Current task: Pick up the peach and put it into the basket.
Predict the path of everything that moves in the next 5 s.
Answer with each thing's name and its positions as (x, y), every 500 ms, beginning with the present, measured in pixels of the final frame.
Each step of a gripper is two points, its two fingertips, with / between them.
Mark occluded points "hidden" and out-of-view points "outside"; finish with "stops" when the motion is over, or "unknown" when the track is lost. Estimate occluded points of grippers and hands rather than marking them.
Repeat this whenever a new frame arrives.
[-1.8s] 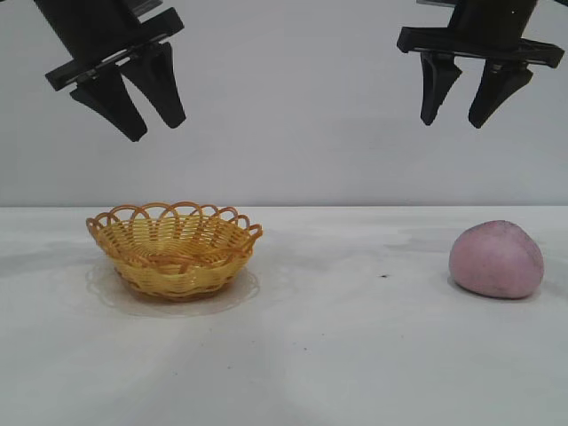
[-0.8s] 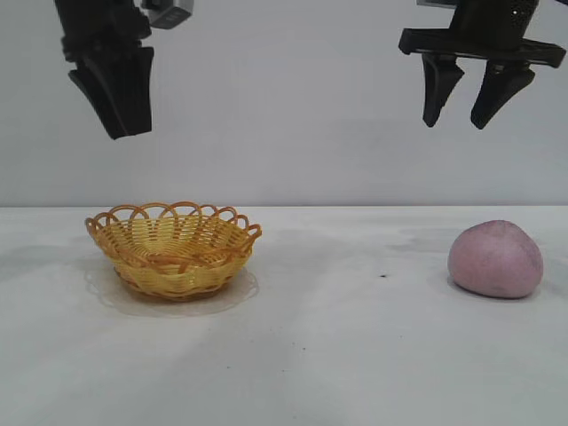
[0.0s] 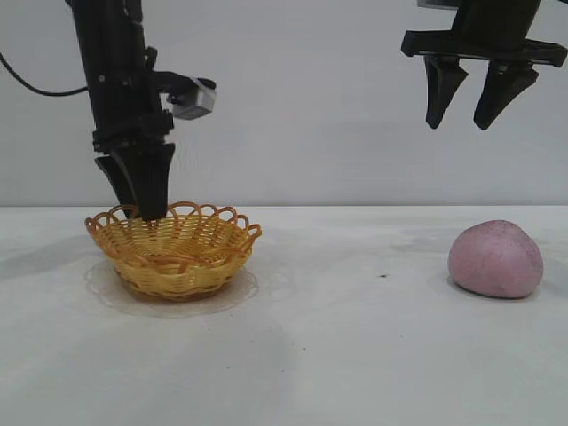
yellow wicker basket: (174, 250) (190, 244) (227, 202) (260, 149) (291, 193) (295, 216) (294, 245) stops
left gripper: (133, 217)/(155, 218) (149, 219)/(166, 227) (166, 186)/(176, 184) (173, 154)/(181, 145) (193, 206)/(202, 195) (203, 230)/(210, 219) (199, 250)/(213, 234) (158, 219)/(189, 207) (116, 189)/(165, 180) (29, 170)/(45, 168) outside

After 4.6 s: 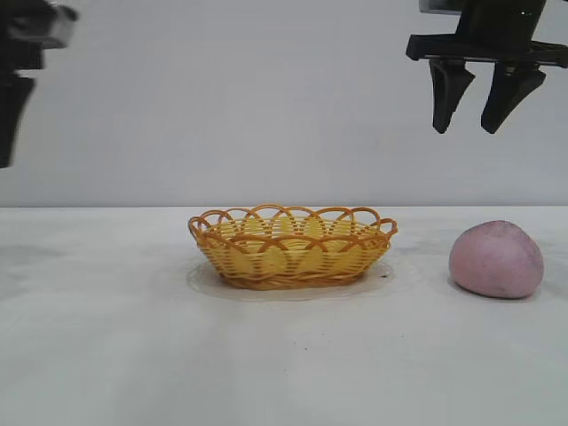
right gripper: (440, 131)/(489, 131) (441, 132)/(490, 132) (442, 133)/(491, 133) (443, 134)/(491, 134) (442, 134)/(492, 134) (443, 135)/(492, 135) (448, 136)/(498, 136) (469, 129)/(521, 128) (459, 121)/(516, 123) (432, 126)/(484, 128) (447, 185)/(492, 182)

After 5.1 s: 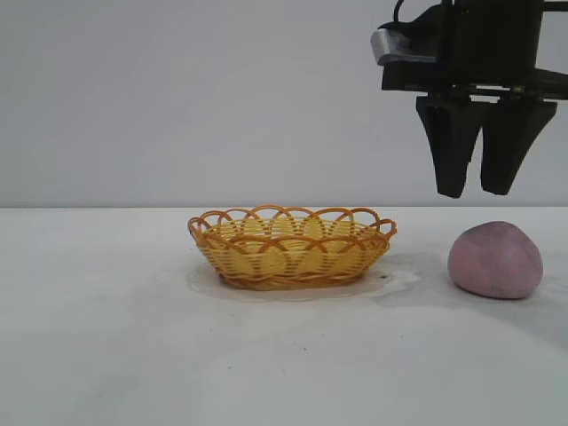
pink peach: (496, 261) (495, 261) (494, 262) (488, 205) (402, 147) (330, 155) (307, 203) (290, 215) (285, 236) stops
right gripper: (451, 196)/(495, 193) (466, 221)/(500, 215) (482, 246)/(505, 238) (478, 190)/(497, 180) (396, 129)/(415, 119) (326, 136)/(344, 126) (304, 185)/(321, 176) (287, 192)/(309, 186) (291, 183)/(326, 184) (342, 147)/(373, 146) (458, 141)/(517, 136)

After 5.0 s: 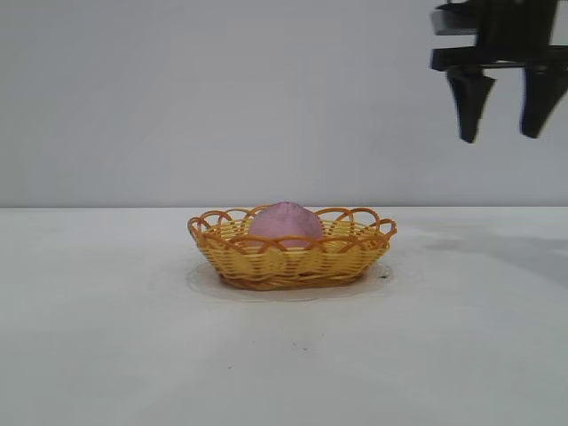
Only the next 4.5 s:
right gripper: (468, 141)/(530, 136) (556, 124)/(566, 120) outside outside outside outside outside outside outside outside

